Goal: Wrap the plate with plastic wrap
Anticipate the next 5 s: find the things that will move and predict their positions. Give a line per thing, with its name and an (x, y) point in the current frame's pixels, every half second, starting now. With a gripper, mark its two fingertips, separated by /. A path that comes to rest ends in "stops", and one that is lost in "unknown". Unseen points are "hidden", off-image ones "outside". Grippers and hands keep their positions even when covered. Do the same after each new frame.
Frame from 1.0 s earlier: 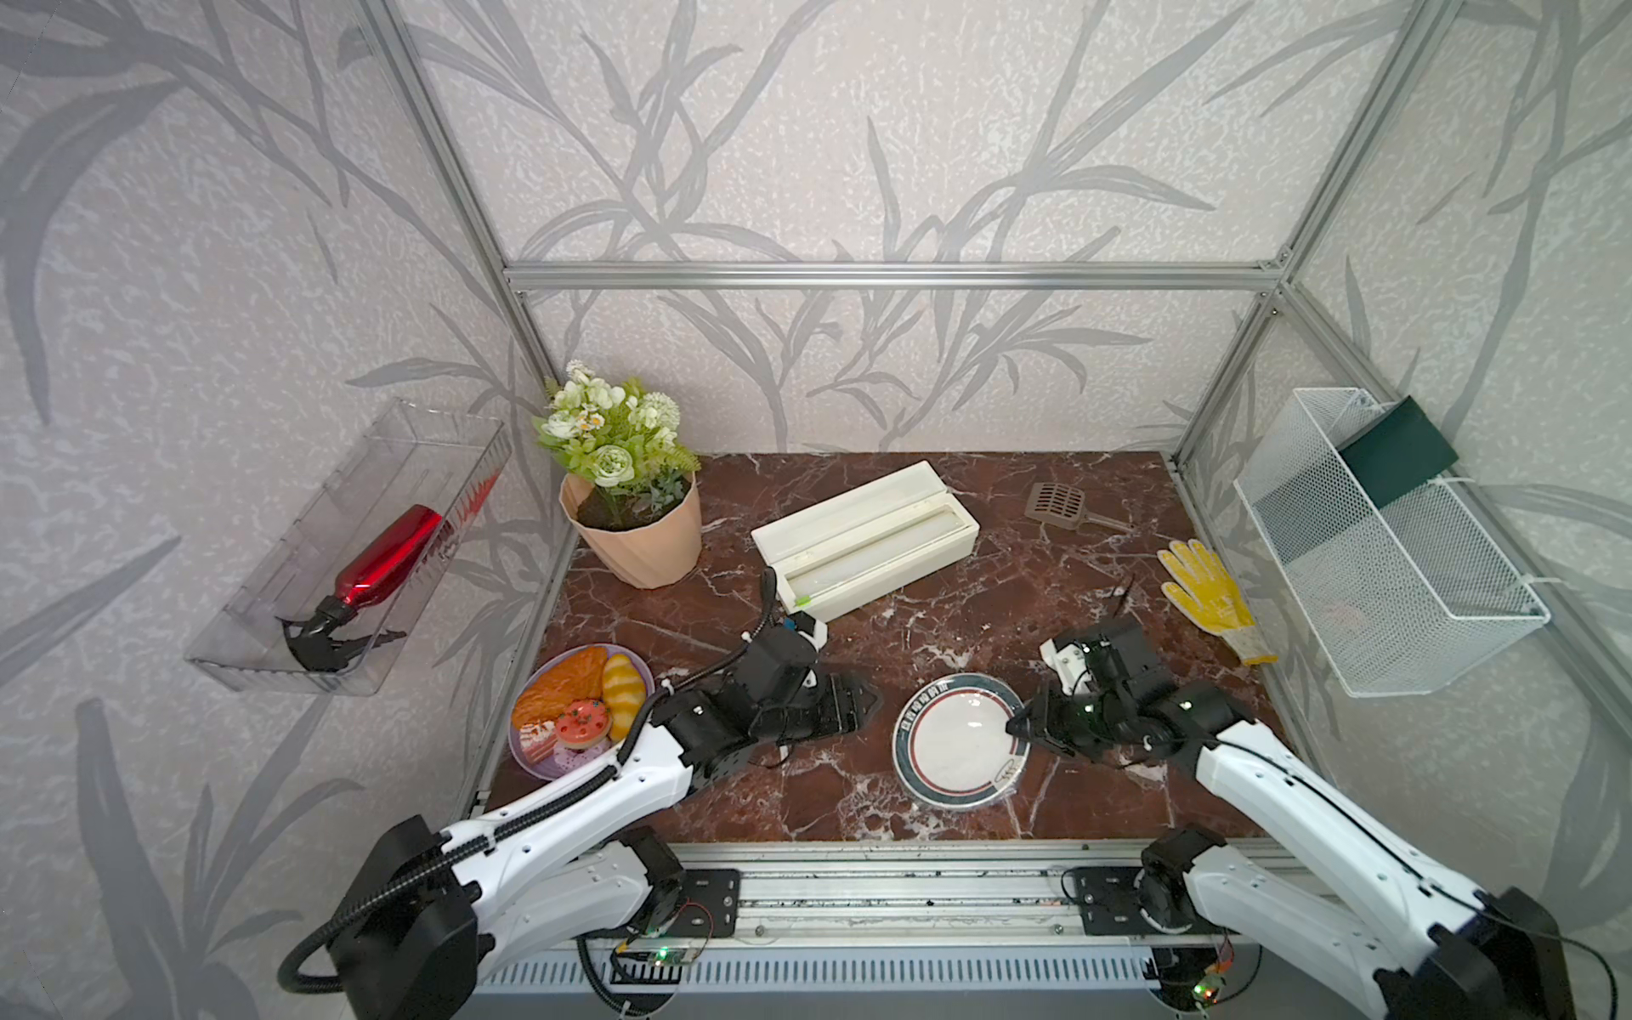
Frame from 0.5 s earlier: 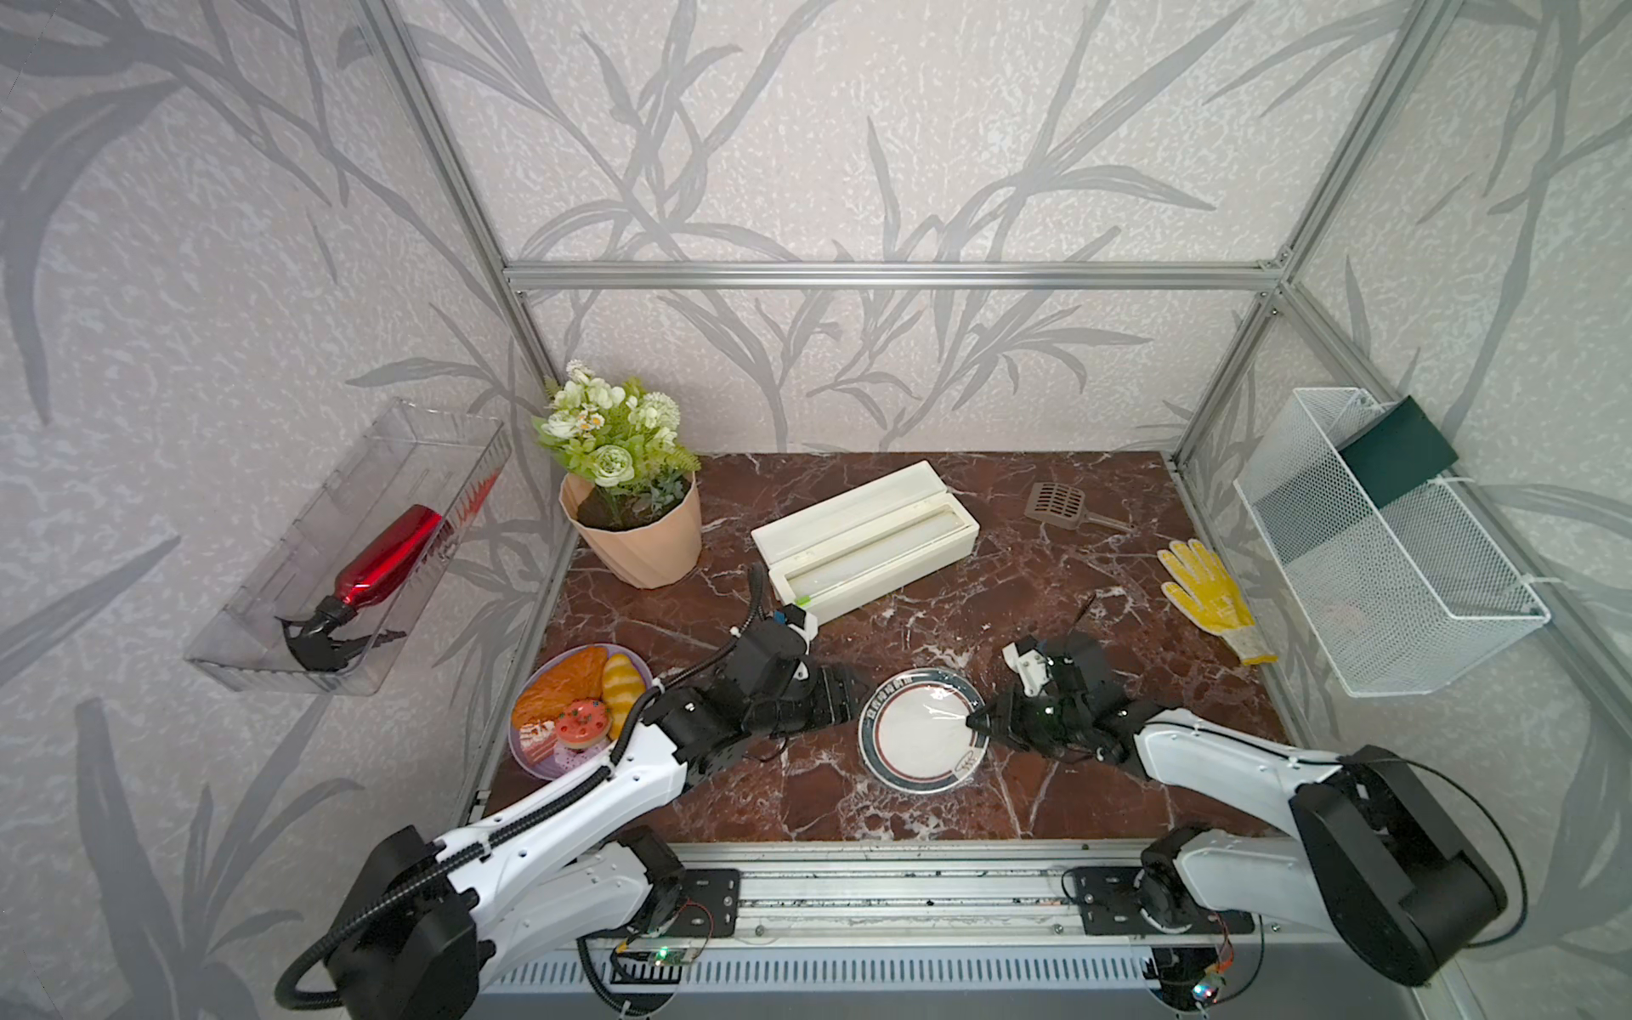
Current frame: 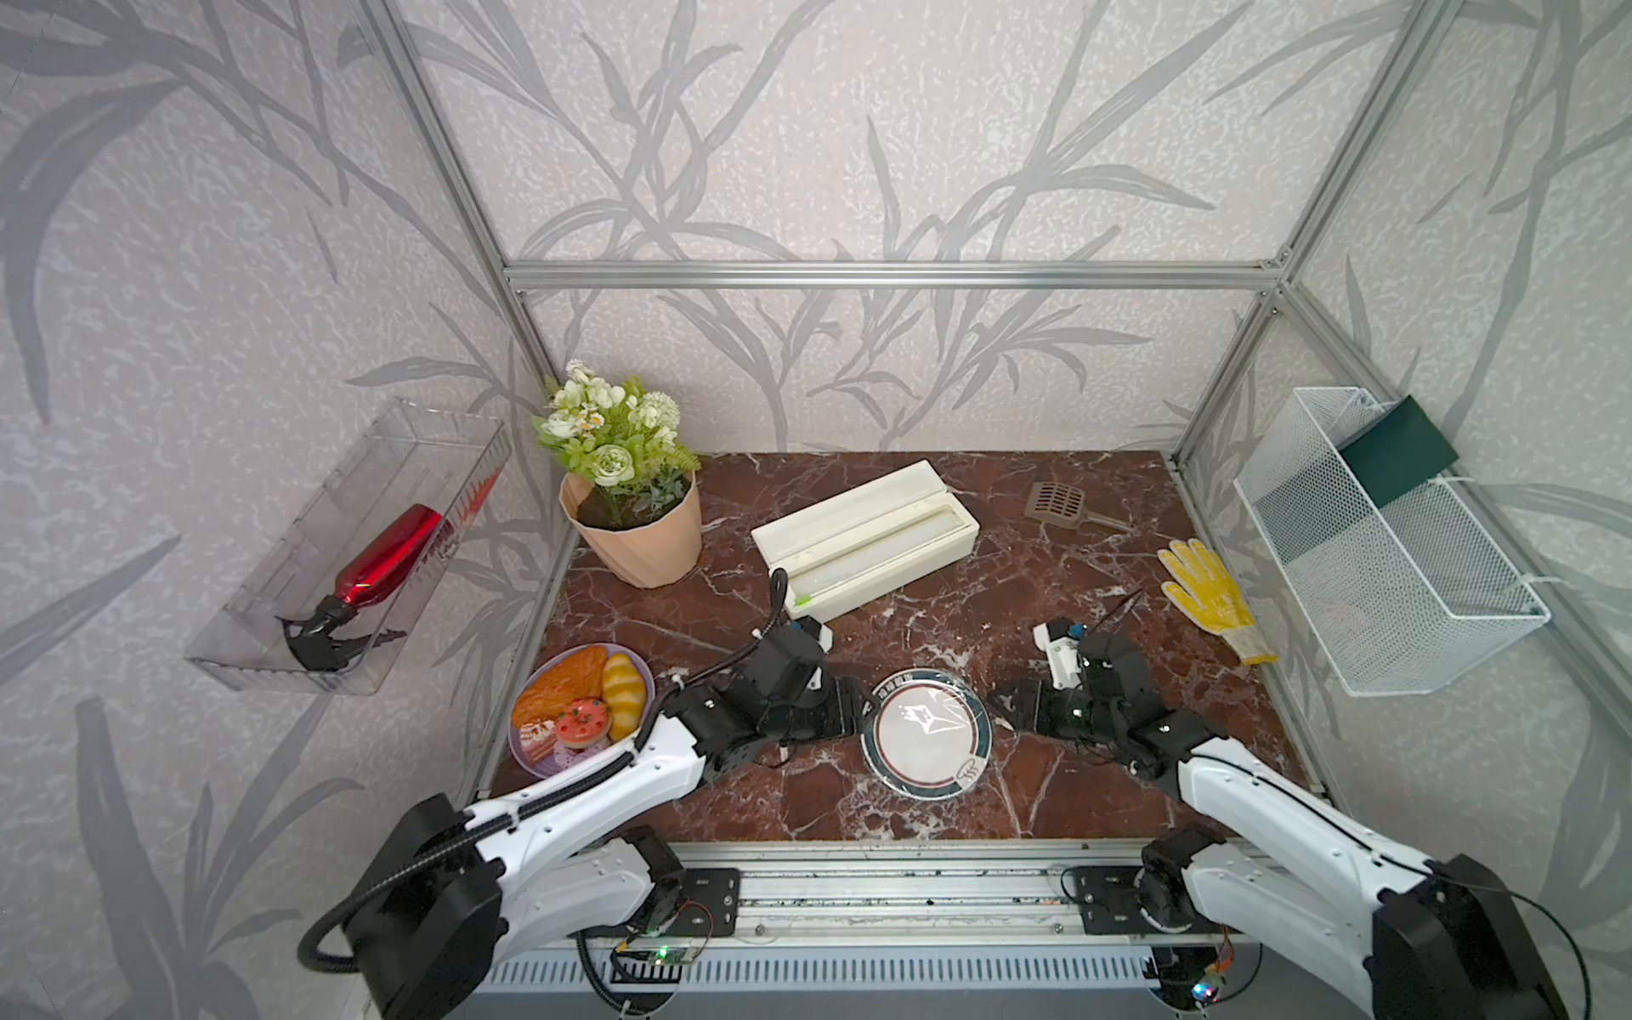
robot's left gripper: (844, 716)/(879, 709) (864, 750)/(885, 747) (855, 729)/(866, 728) (863, 730)/(867, 730) (847, 727)/(873, 723) (822, 700)/(882, 699) (684, 599)/(754, 588) (641, 621)/(706, 611) (641, 597)/(704, 588) stops
robot's right gripper: (988, 698)/(1009, 703) (982, 725)/(999, 726) (985, 735)/(995, 735) (982, 732)/(985, 732) (978, 732)/(982, 733) (978, 723)/(1009, 722) (1005, 607)/(1069, 586) (1074, 617)/(1141, 617) (1047, 580)/(1108, 574) stops

